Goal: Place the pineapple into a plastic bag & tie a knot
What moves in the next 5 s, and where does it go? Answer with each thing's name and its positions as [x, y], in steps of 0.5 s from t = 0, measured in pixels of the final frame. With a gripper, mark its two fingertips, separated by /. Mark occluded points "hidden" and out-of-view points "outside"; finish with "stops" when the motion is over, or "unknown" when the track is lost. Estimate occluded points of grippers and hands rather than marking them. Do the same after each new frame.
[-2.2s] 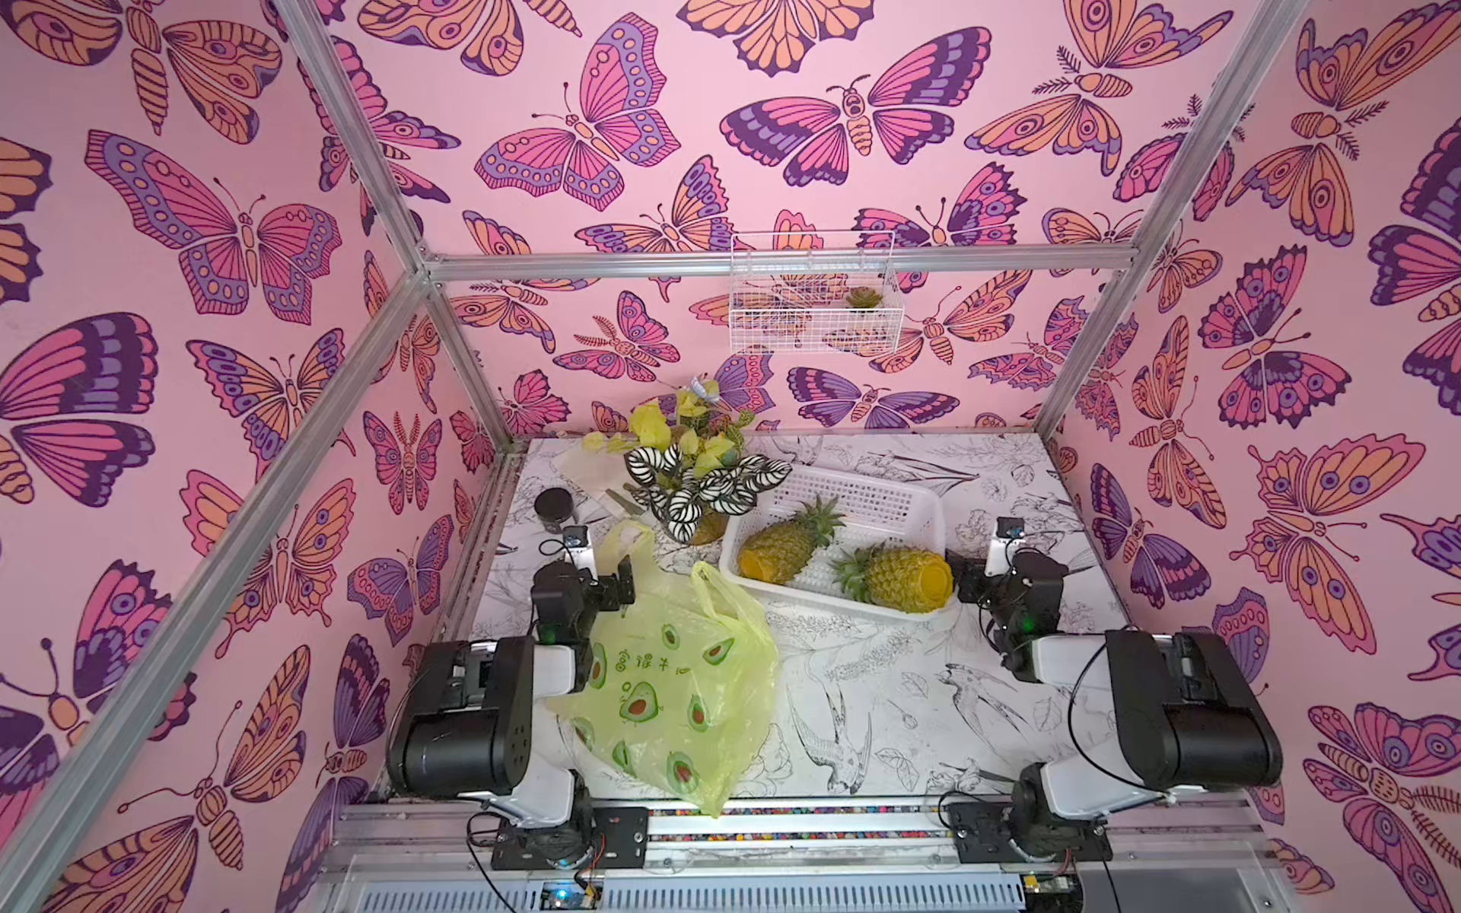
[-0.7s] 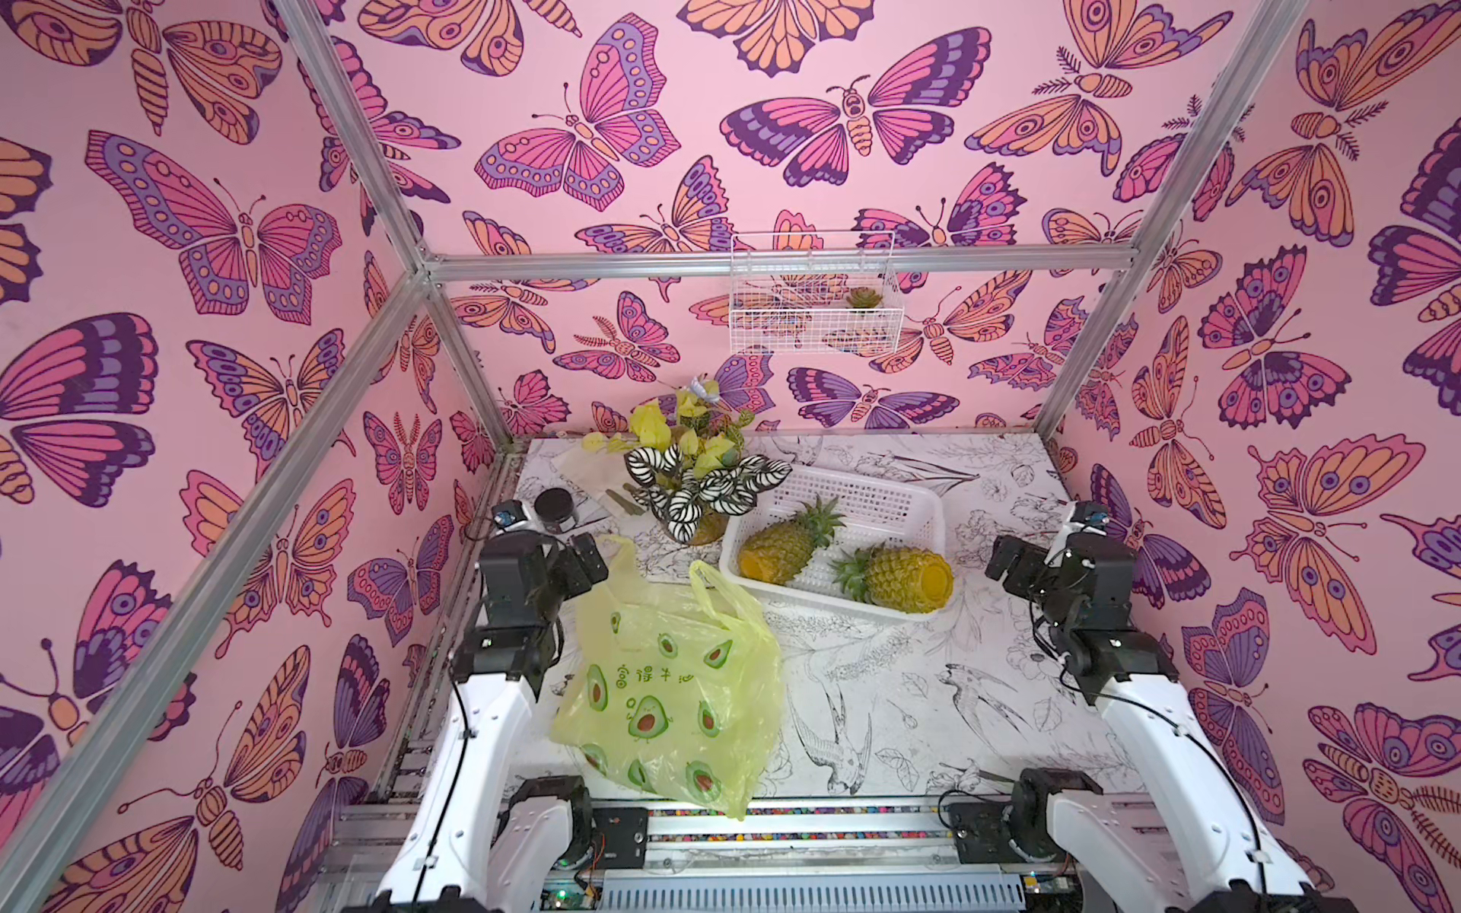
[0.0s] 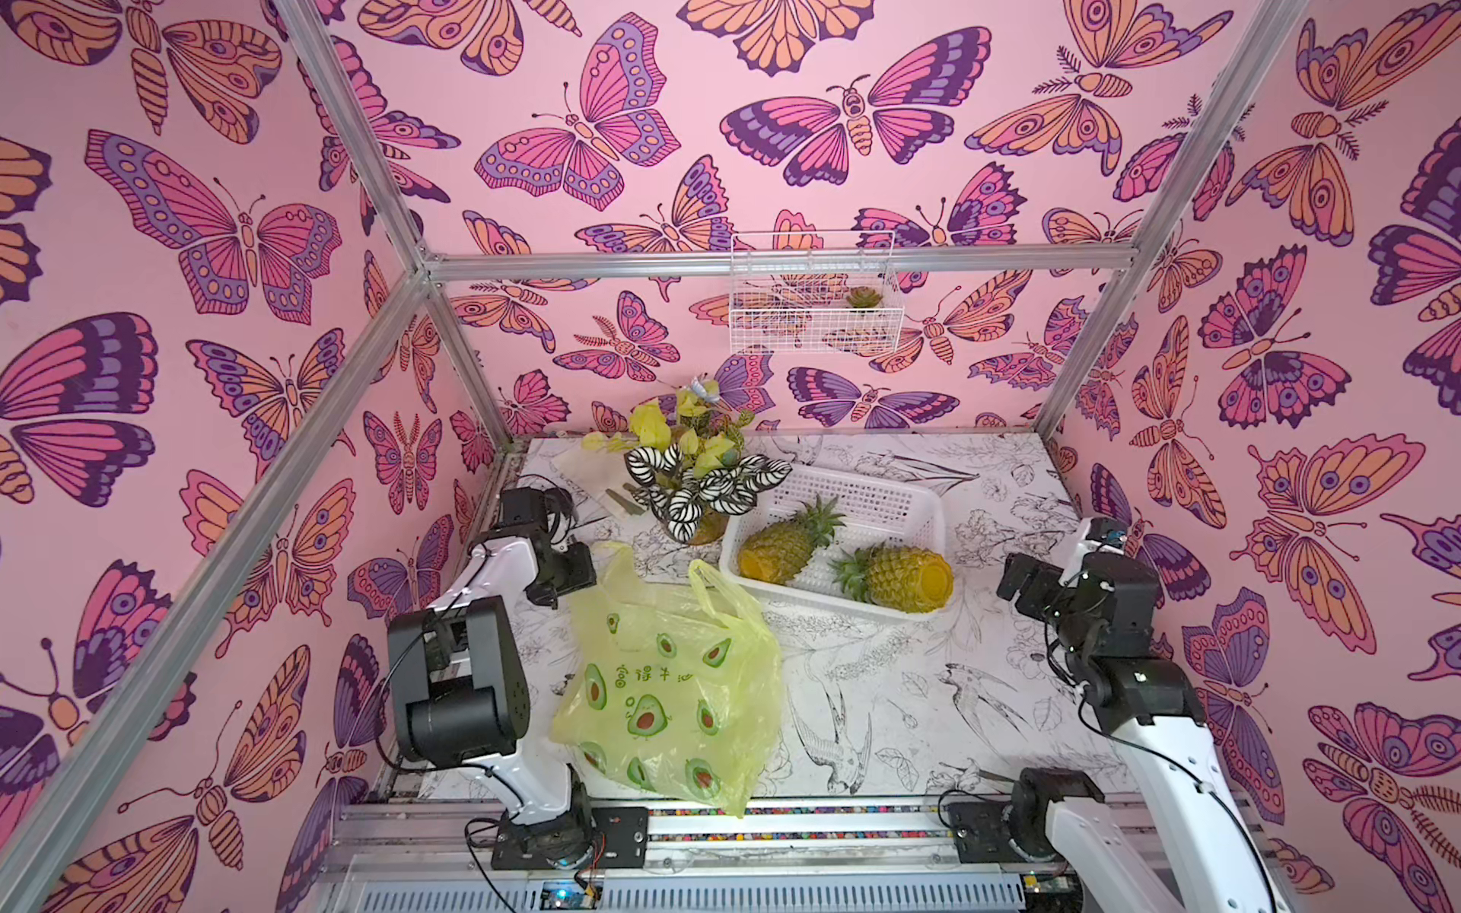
yellow-green plastic bag with avocado print: [673, 678] [670, 678] [663, 679] [657, 684] [657, 684] [651, 682] [641, 680] [657, 674] [666, 656] [687, 631] [704, 628]
robot's left gripper: [570, 585]/[597, 576] [577, 568]/[607, 560] [599, 567]/[600, 567] [584, 557]/[584, 557] [636, 554]/[636, 554] [646, 539]/[646, 539] [644, 542]/[644, 542] [590, 488]/[590, 488] [583, 454]/[620, 474] [589, 489]/[632, 482] [663, 580]/[696, 551]
robot's right gripper: [1010, 558]/[1073, 580] [1018, 549]/[1086, 567] [1015, 551]/[1083, 567] [1003, 549]/[1070, 556] [851, 573]/[883, 529] [714, 591]/[730, 539] [674, 576]/[674, 574] [670, 597]/[670, 597] [674, 544]/[674, 544] [709, 529]/[709, 529] [714, 542]/[714, 542]

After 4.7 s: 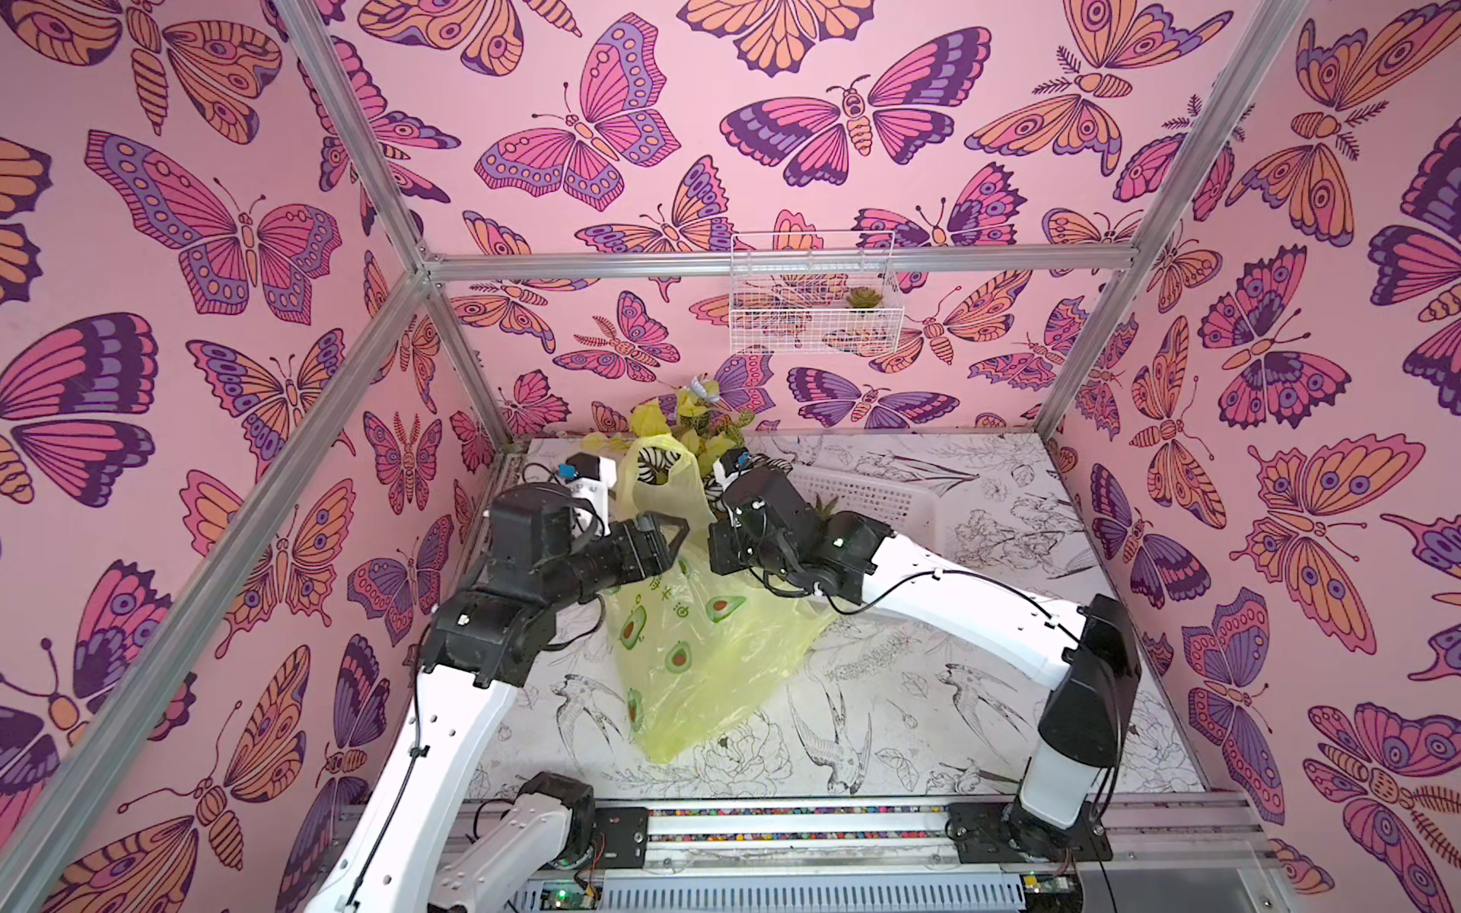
yellow-green plastic bag with avocado print: [703, 621] [705, 632] [708, 632] [703, 645] [697, 657] [688, 660] [678, 662] [671, 661] stops
pineapple: hidden hidden hidden hidden [897, 577] [897, 577] [897, 577] [896, 577] [893, 577] [877, 591] [872, 596]
robot's left gripper: [648, 537]/[686, 525] [673, 580]/[698, 551] [690, 569]/[695, 563] [676, 579]/[676, 579] [676, 595]/[676, 595] [670, 597]/[670, 597] stops
robot's right gripper: [712, 532]/[713, 532] [710, 548]/[711, 548] [709, 546]/[709, 546] [758, 551]/[758, 551] [768, 552]/[799, 540] [854, 516]/[875, 483] [829, 524]/[829, 485] [817, 548]/[810, 510] [814, 552]/[807, 524] [815, 541]/[814, 535] [844, 522]/[845, 514]

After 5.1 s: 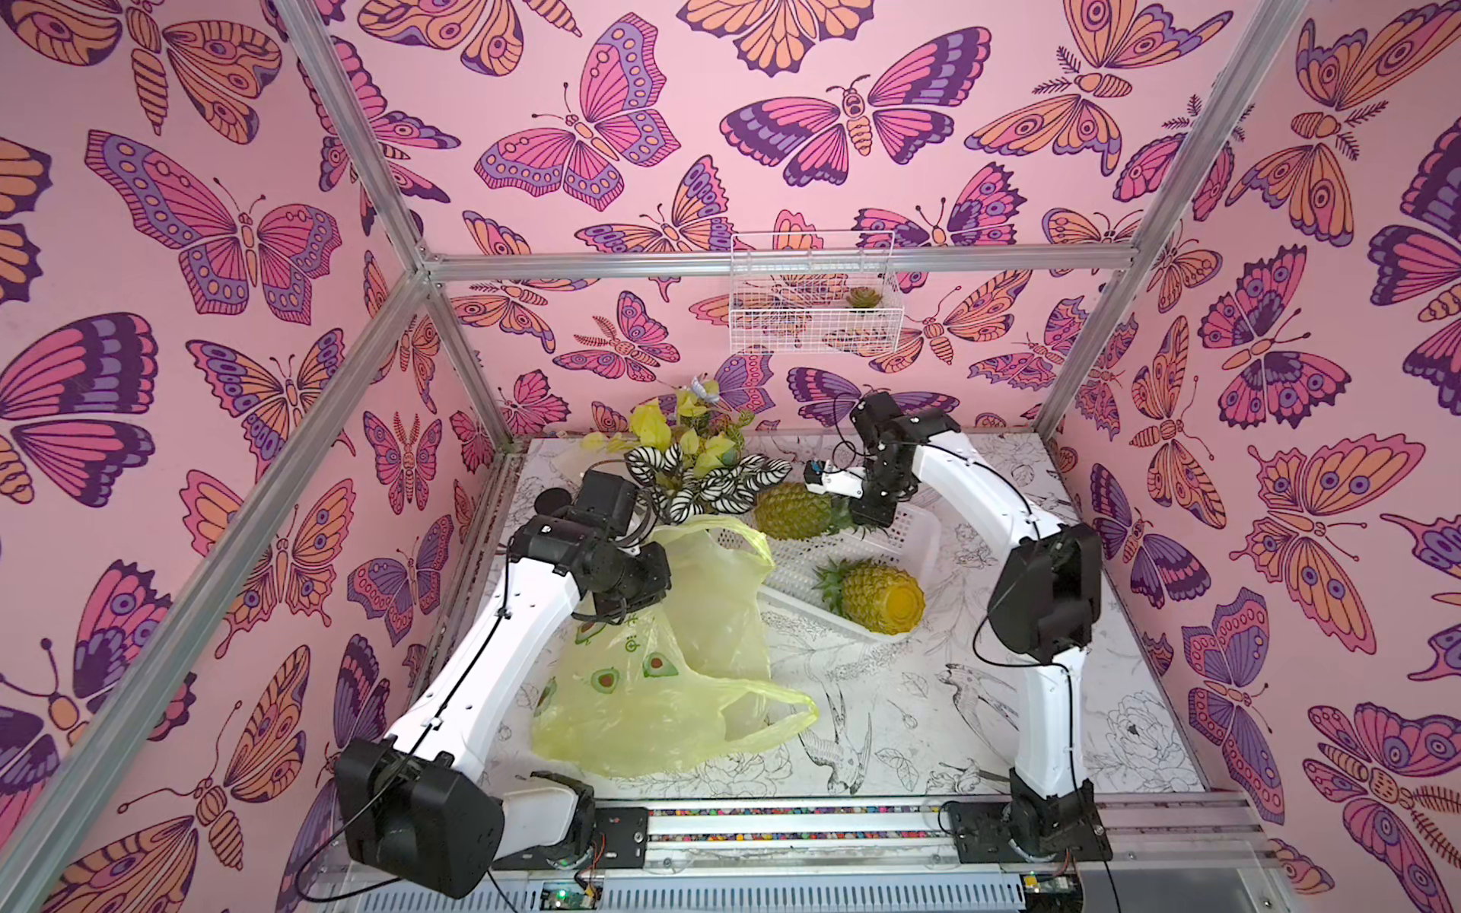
pineapple: [806, 511] [840, 507] [830, 556] [819, 605] [758, 628] [730, 628] [719, 655] [705, 666] [715, 670] stops
robot's left gripper: [664, 594]/[664, 594] [664, 593]/[664, 593] [665, 597]/[665, 597] [670, 595]/[670, 595] [673, 594]/[673, 594] [684, 598]/[684, 598] [688, 603]/[688, 603] [685, 615]/[685, 615] stops
robot's right gripper: [855, 523]/[857, 515] [884, 545]/[891, 538] [895, 570]/[904, 563] [878, 655]/[883, 645] [814, 658]/[820, 649] [773, 658]/[779, 650] [745, 694]/[749, 685] [718, 691]/[730, 669] [733, 696]/[761, 639] [813, 587]/[860, 554] [812, 567]/[854, 538]

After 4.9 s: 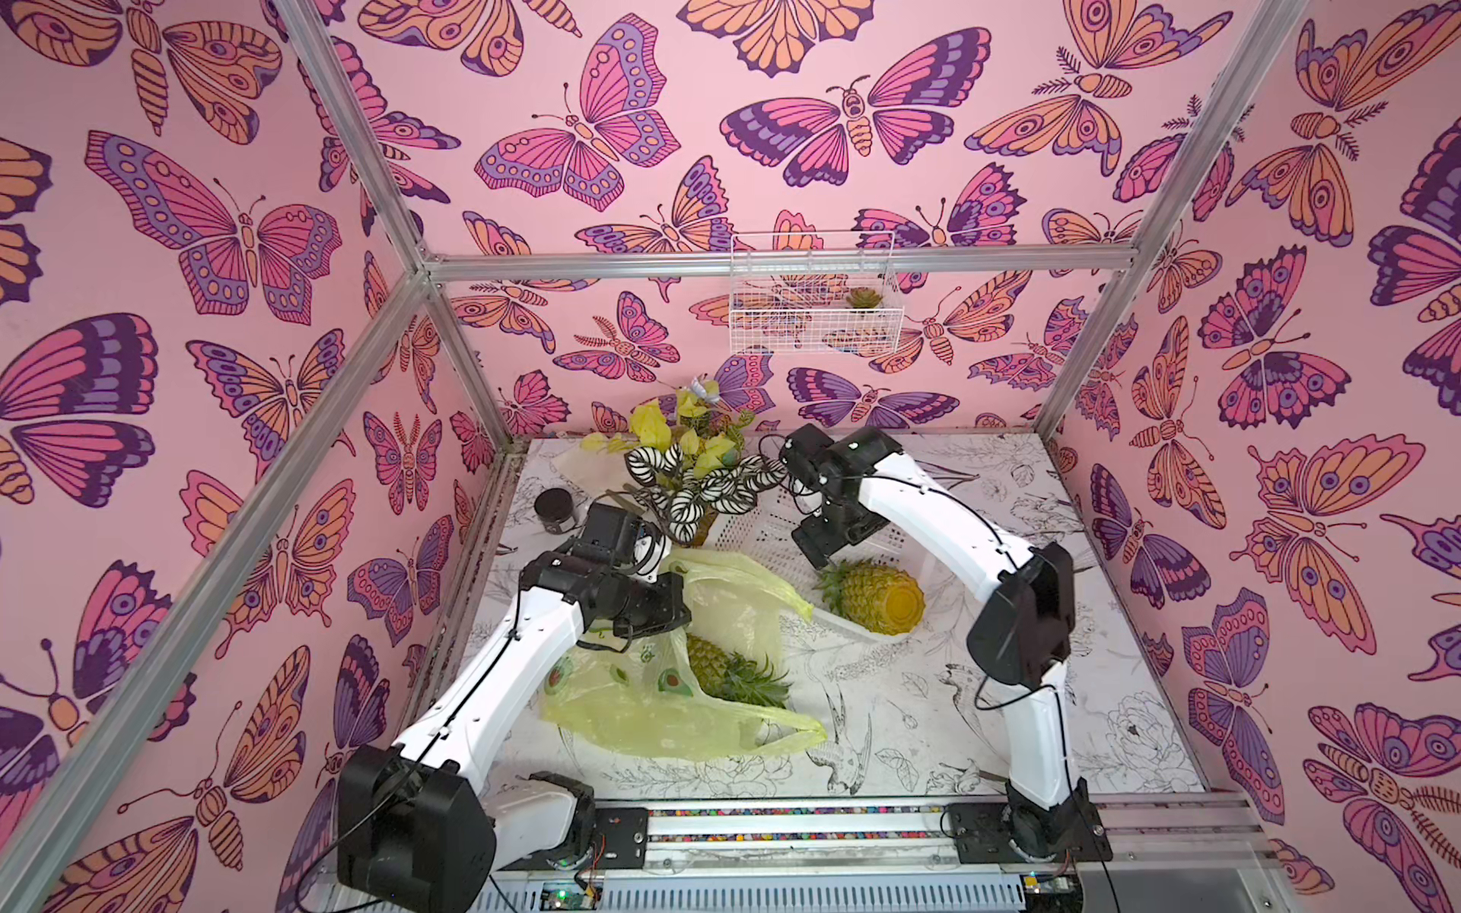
pineapple: [872, 596] [871, 596] [867, 590] [856, 559] [849, 538] [836, 528] [833, 527] [831, 519] [827, 524] [832, 532] [847, 583]
robot's right gripper: [816, 562]/[859, 534] [816, 590]/[846, 569] [823, 581]/[824, 580] [828, 505]/[829, 505] [844, 471]/[844, 471] [845, 470]/[846, 469] [845, 511]/[871, 503] [868, 527]/[913, 509] [800, 460]/[848, 448] [807, 479]/[826, 472] [850, 574]/[887, 552]

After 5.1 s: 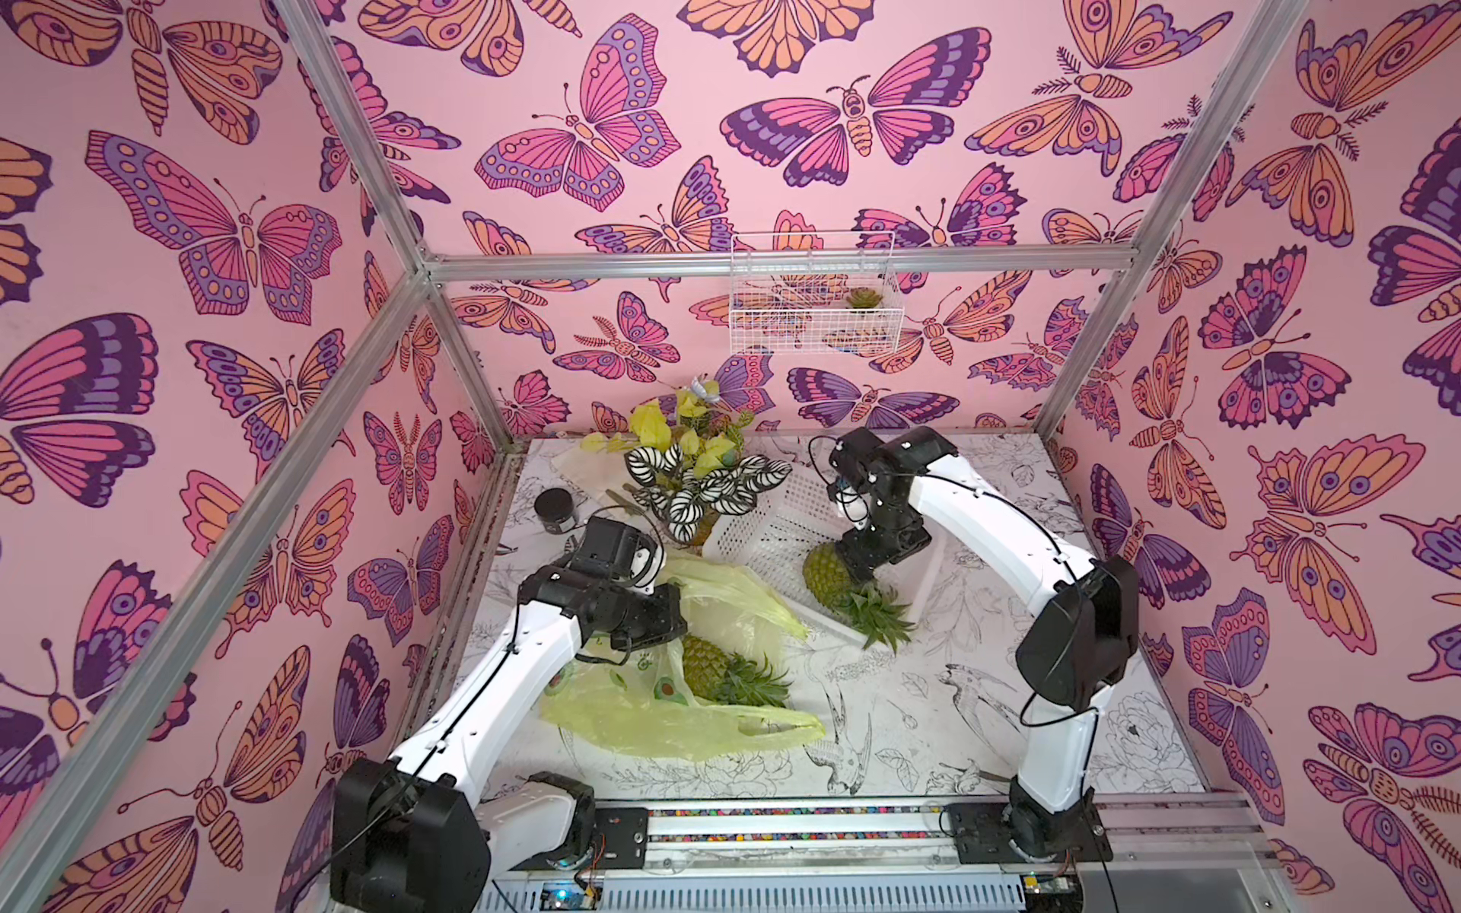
yellow-green plastic bag with avocado print: [678, 660] [678, 660] [678, 660] [678, 660] [678, 660] [678, 662] [678, 662] [668, 670] [657, 674] stops
pineapple: [721, 671] [721, 671] [721, 671] [721, 673] [721, 673] [721, 673] [721, 673] [702, 666] [692, 669] stops
pineapple: [849, 591] [851, 589] [847, 589] [868, 542] [829, 651] [762, 653] [735, 621] [718, 621] stops
robot's right gripper: [854, 583]/[893, 560] [857, 617]/[898, 594] [869, 624]/[878, 620] [885, 586]/[897, 581] [868, 707]/[875, 695] [805, 695]/[813, 684] [762, 659]/[770, 647] [724, 640]/[731, 627] [727, 657]/[748, 614] [795, 625]/[825, 586] [780, 608]/[780, 608]

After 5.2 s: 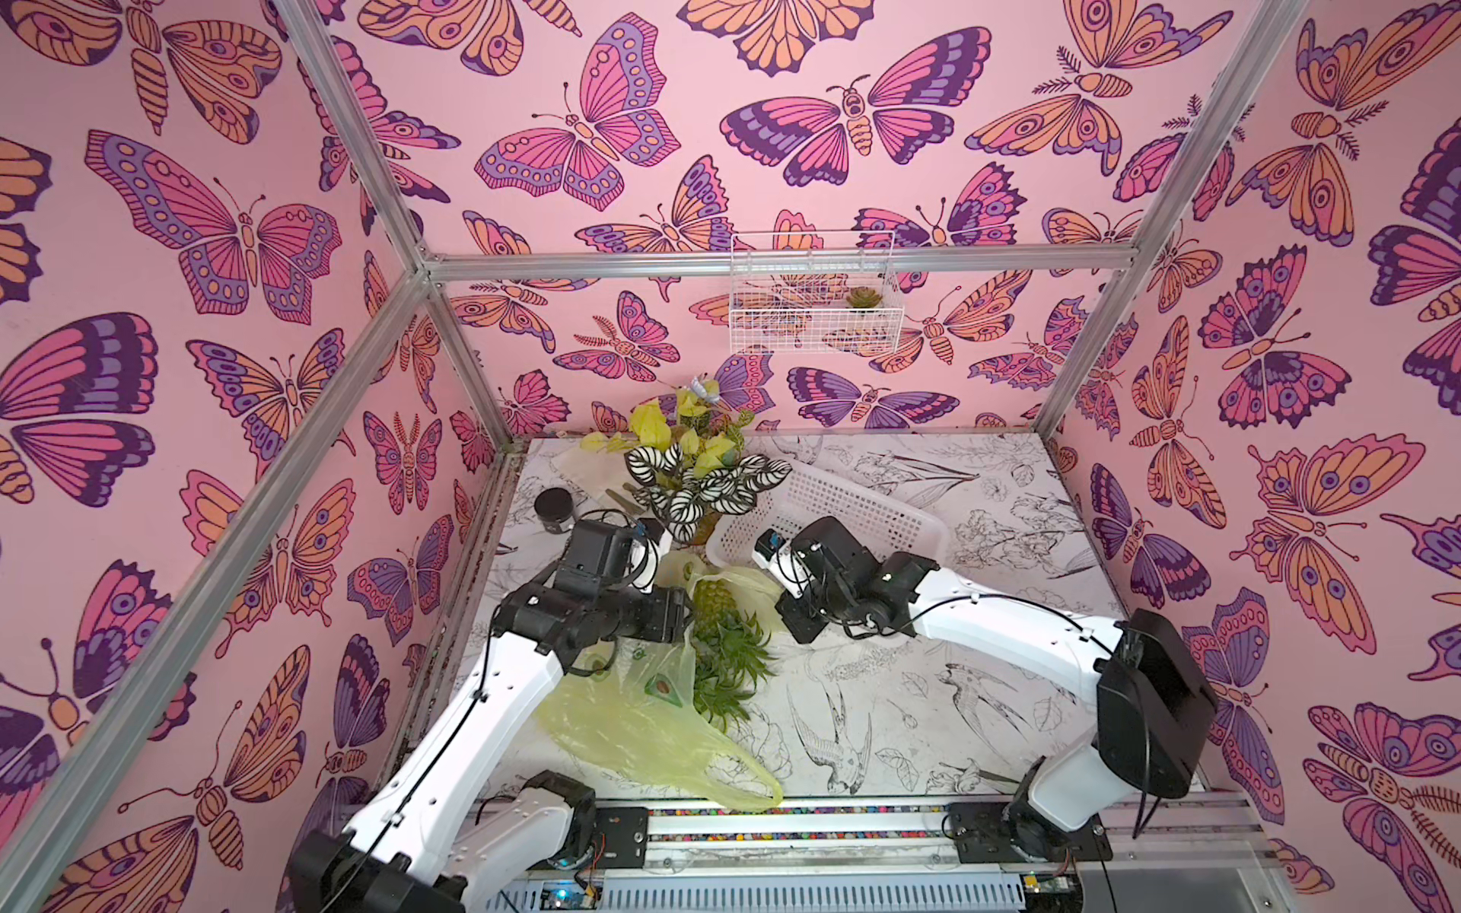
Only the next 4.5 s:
yellow-green plastic bag with avocado print: [653, 678] [648, 670] [646, 666] [646, 666] [655, 657] [697, 642] [747, 634] [771, 628] [762, 637] [760, 639]
pineapple: [687, 673] [687, 673] [687, 673] [687, 673] [690, 668] [707, 662] [732, 655] [753, 642] stops
pineapple: [721, 623] [721, 623] [721, 623] [721, 623] [722, 625] [739, 628] [765, 626] [783, 624] stops
robot's left gripper: [661, 607]/[695, 612] [760, 707]/[761, 756] [765, 761]/[749, 806] [770, 763]/[758, 794] [775, 754]/[775, 754] [734, 634]/[734, 634] [643, 529]/[643, 529] [708, 562]/[708, 562] [729, 568]/[729, 568] [732, 565]/[732, 565]
robot's right gripper: [778, 610]/[778, 609] [777, 613]/[778, 613] [783, 611]/[783, 611] [784, 612]/[784, 612] [796, 606]/[796, 606] [826, 591]/[826, 591] [875, 547]/[876, 547] [891, 565]/[900, 558] [925, 553]/[979, 505] [766, 604]/[791, 565]

